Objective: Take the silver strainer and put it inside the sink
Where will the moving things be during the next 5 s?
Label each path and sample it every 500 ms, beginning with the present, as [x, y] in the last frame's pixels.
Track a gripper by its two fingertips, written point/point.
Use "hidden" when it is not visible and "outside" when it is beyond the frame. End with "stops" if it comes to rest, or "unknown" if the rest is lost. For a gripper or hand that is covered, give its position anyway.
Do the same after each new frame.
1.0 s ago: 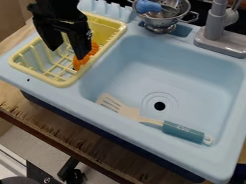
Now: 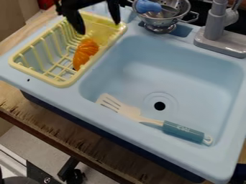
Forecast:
silver strainer: [162, 13] [162, 13] [162, 13] [162, 13] [162, 13] [162, 13] [163, 13] [168, 13] [161, 17] [143, 27] [155, 47]
blue-handled scoop: [155, 8] [155, 8] [155, 8] [155, 8] [155, 8] [159, 9] [162, 9] [168, 7] [159, 11] [140, 23] [151, 45]
black robot gripper: [83, 34]/[117, 24] [96, 24]/[130, 14] [109, 15]/[142, 4] [116, 13]/[149, 0] [114, 15]/[148, 0] [118, 23]/[146, 4] [129, 26]/[149, 9] [145, 25]/[153, 17] [138, 29]/[144, 22] [117, 40]/[123, 33] [127, 61]/[133, 53]

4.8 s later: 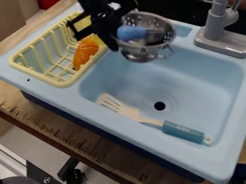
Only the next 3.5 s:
silver strainer: [143, 36] [173, 62] [186, 78] [192, 82] [191, 85] [189, 86] stops
blue-handled scoop: [140, 34] [168, 62] [183, 79] [189, 83] [191, 86] [191, 88] [189, 88] [188, 88]
black robot gripper: [116, 51]/[122, 43] [143, 78]/[150, 69] [159, 98]/[166, 88] [168, 102]/[174, 93] [166, 104]/[178, 93] [160, 101]/[180, 88] [145, 82]/[175, 70] [131, 63]/[169, 53]

